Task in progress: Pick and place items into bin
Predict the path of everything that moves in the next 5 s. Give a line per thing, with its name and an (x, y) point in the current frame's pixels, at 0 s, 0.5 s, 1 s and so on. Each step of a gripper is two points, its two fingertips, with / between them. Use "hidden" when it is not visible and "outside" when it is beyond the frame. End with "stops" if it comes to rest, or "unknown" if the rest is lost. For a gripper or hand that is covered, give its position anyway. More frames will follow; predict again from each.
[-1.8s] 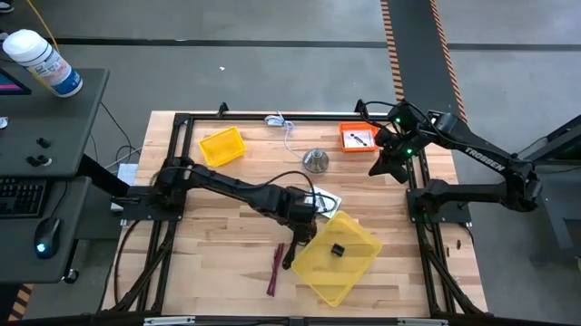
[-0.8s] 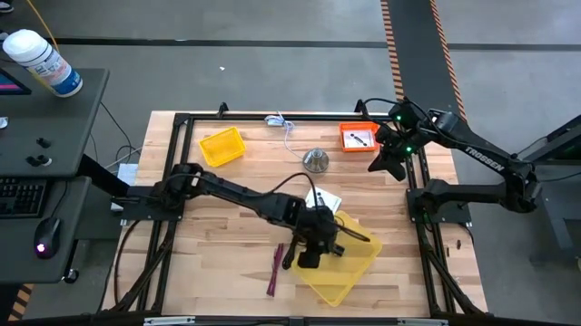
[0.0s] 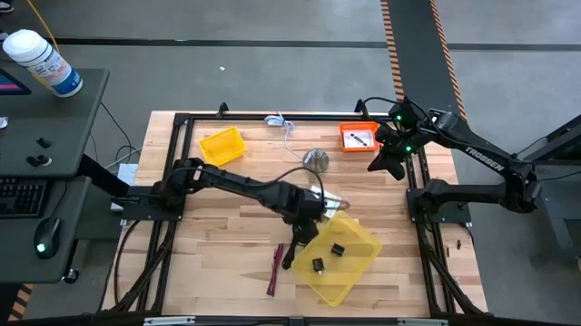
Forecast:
coiled black cable: (303, 233) (303, 233) (303, 233) (303, 233) (303, 233) (303, 233) (296, 225) (268, 193) (238, 149) (216, 137) (214, 143)
robot's left gripper: (295, 218)/(301, 227) (297, 214)/(305, 222) (292, 215)/(302, 224) (296, 214)/(302, 220) (294, 216)/(303, 224) (297, 219)/(300, 223) (291, 215)/(291, 215) (263, 178)/(263, 178) (244, 132)/(244, 132) (219, 125)/(219, 125) (220, 131)/(220, 131)

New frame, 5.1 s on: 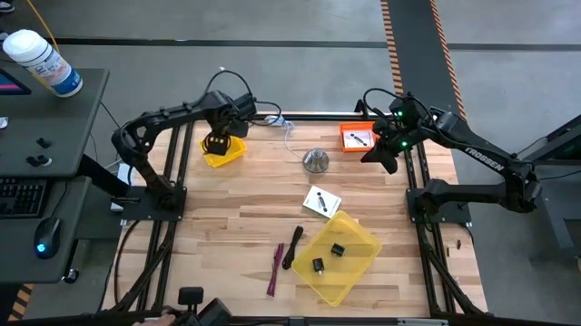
maroon cable bundle: (275, 270) (275, 270) (275, 270) (275, 270) (275, 270) (275, 270) (275, 270) (275, 270) (275, 270) (269, 269) (254, 248)
robot's left gripper: (220, 133)/(220, 133) (222, 133)/(221, 137) (216, 122)/(218, 130) (260, 177)/(262, 178) (267, 228)/(269, 230) (259, 250)/(272, 259) (261, 255)/(276, 264) (263, 254)/(278, 260) (267, 248)/(283, 253) (267, 247)/(277, 251) (266, 243)/(266, 243)
robot's right gripper: (361, 160)/(361, 160) (361, 160)/(361, 160) (361, 160)/(361, 160) (362, 160)/(362, 160) (363, 167)/(363, 167) (360, 168)/(360, 168) (358, 176)/(358, 176) (358, 178)/(358, 178) (358, 178)/(358, 178) (357, 177)/(357, 177) (355, 174)/(355, 174)

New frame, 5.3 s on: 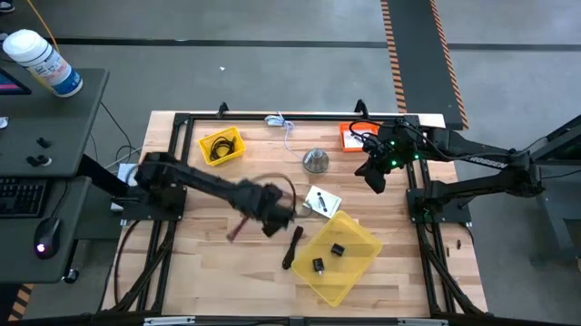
maroon cable bundle: (245, 220) (237, 160) (230, 149) (222, 138) stops
robot's left gripper: (260, 208)/(260, 208) (256, 151)/(256, 151) (248, 112)/(248, 112) (243, 113)/(243, 113) (235, 117)/(235, 117) (233, 123)/(233, 123) (232, 126)/(233, 128) (230, 123)/(235, 129) (257, 150)/(262, 153) (274, 198)/(280, 201) (285, 226)/(292, 228)
robot's right gripper: (355, 174)/(355, 174) (355, 172)/(355, 172) (352, 167)/(352, 167) (349, 161)/(349, 161) (347, 157)/(347, 157) (347, 155)/(347, 155) (347, 155)/(347, 155) (347, 155)/(347, 155) (347, 155)/(347, 155) (347, 158)/(347, 158) (348, 162)/(348, 162)

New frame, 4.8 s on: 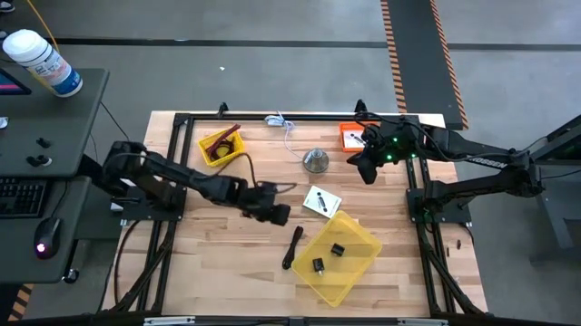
robot's left gripper: (280, 219)/(286, 220) (292, 226)/(299, 230) (293, 229)/(301, 232) (295, 229)/(302, 232) (297, 230)/(299, 231) (292, 226)/(292, 226) (275, 162)/(275, 162) (255, 123)/(255, 123) (242, 129)/(242, 130) (236, 127)/(236, 128) (236, 129)/(236, 130)
robot's right gripper: (347, 161)/(347, 161) (350, 169)/(350, 169) (355, 176)/(355, 176) (355, 176)/(355, 176) (355, 176)/(355, 176) (354, 175)/(354, 175) (354, 172)/(354, 172) (349, 166)/(349, 166) (347, 161)/(347, 161) stops

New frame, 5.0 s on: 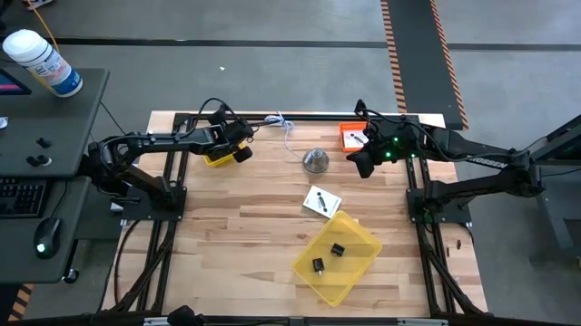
flat white printed box: (322, 202) (322, 202) (322, 202) (322, 202) (322, 202) (322, 202) (322, 202) (322, 202) (319, 202) (304, 204) (305, 204)
robot's left gripper: (236, 129)/(236, 130) (232, 134)/(232, 134) (231, 134)/(234, 138) (234, 129)/(239, 136) (277, 161)/(279, 169) (274, 191)/(275, 200) (267, 204)/(268, 213) stops
robot's right gripper: (347, 158)/(347, 158) (347, 158)/(347, 158) (347, 158)/(347, 158) (347, 158)/(347, 158) (347, 159)/(347, 159) (338, 185)/(340, 183) (335, 195)/(340, 189) (334, 196)/(339, 189) (332, 202)/(335, 197) (320, 202)/(320, 202) (321, 197)/(321, 197)

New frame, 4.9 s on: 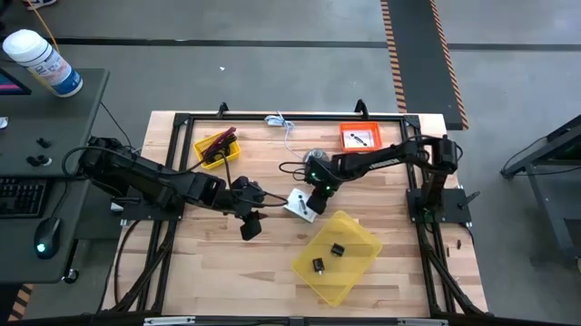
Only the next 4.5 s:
flat white printed box: (302, 206) (316, 198) (318, 198) (318, 198) (316, 198) (310, 200) (329, 183) (347, 166) (356, 141) (358, 134)
robot's right gripper: (319, 199)/(319, 199) (328, 191)/(328, 191) (331, 188)/(331, 188) (329, 196)/(332, 191) (328, 198)/(332, 189) (328, 199)/(328, 198) (335, 188)/(335, 188) (359, 165)/(359, 165) (373, 136)/(373, 136) (370, 125)/(370, 125)

